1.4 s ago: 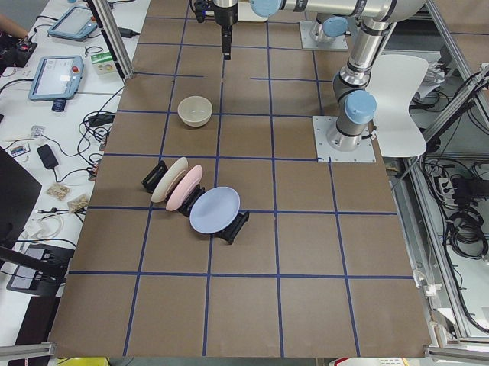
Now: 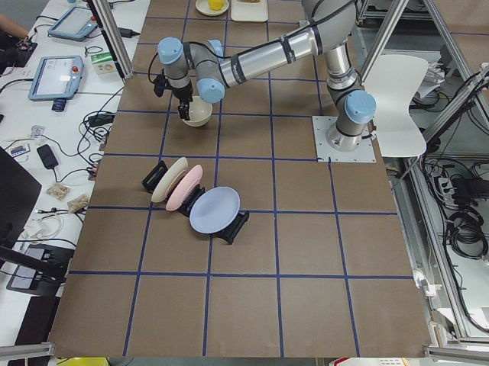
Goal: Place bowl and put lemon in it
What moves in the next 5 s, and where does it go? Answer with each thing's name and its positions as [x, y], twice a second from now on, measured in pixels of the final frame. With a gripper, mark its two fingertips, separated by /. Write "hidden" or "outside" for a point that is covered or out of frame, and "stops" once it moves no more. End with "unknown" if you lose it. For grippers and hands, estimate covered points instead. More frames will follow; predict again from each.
cream bowl: [195, 111] hidden hidden hidden [199, 100] [207, 84] [216, 68] stops
yellow lemon: [216, 4] [216, 4] [216, 4] [216, 4] [216, 3] [217, 2] [217, 1] [218, 10] [218, 28] [218, 47] [218, 62]
right gripper: [185, 120]/[187, 114] [188, 128]/[190, 122] [190, 135]/[192, 129] [190, 127]/[191, 122] [194, 115]/[195, 110] [205, 98]/[206, 93] [215, 81]/[216, 76] [215, 84]/[215, 78] [218, 78]/[218, 72] [222, 70]/[222, 65] [225, 65]/[225, 59]
left gripper: outside outside outside outside [214, 9]/[215, 3] [214, 7]/[215, 1] [214, 5]/[215, 0] [214, 14]/[215, 7] [213, 32]/[214, 25] [212, 52]/[213, 45] [211, 67]/[212, 60]

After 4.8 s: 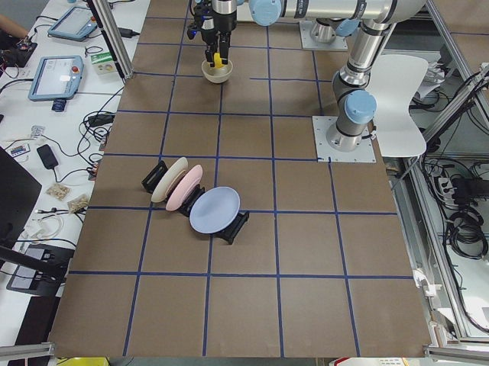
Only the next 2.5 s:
yellow lemon: [218, 60] [218, 65] [218, 69] stops

